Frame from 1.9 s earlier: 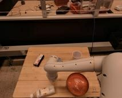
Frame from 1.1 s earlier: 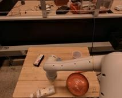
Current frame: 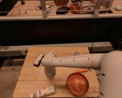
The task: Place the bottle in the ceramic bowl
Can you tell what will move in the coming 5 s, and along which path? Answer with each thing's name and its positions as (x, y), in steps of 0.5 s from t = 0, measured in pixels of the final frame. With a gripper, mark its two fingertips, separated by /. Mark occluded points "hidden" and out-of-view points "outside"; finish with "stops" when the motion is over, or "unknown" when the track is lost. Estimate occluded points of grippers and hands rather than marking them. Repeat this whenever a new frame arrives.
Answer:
robot's right gripper: (51, 82)/(50, 81) (51, 84)/(51, 84) (51, 88)/(50, 87) (52, 92)/(47, 86) (53, 96)/(44, 83) (52, 96)/(43, 83) (52, 96)/(43, 83) (52, 94)/(43, 82) (52, 94)/(43, 82) (51, 92)/(44, 84) (48, 90)/(46, 86)

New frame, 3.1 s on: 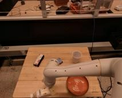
robot's right gripper: (52, 95)/(43, 82) (52, 94)/(43, 82) (52, 94)/(43, 82) (50, 92)/(44, 84) (48, 89)/(46, 87) (48, 89)/(46, 86) (48, 88)/(46, 87) (47, 88)/(47, 87) (48, 88)/(47, 87) (48, 87)/(48, 86) (49, 87)/(48, 86)

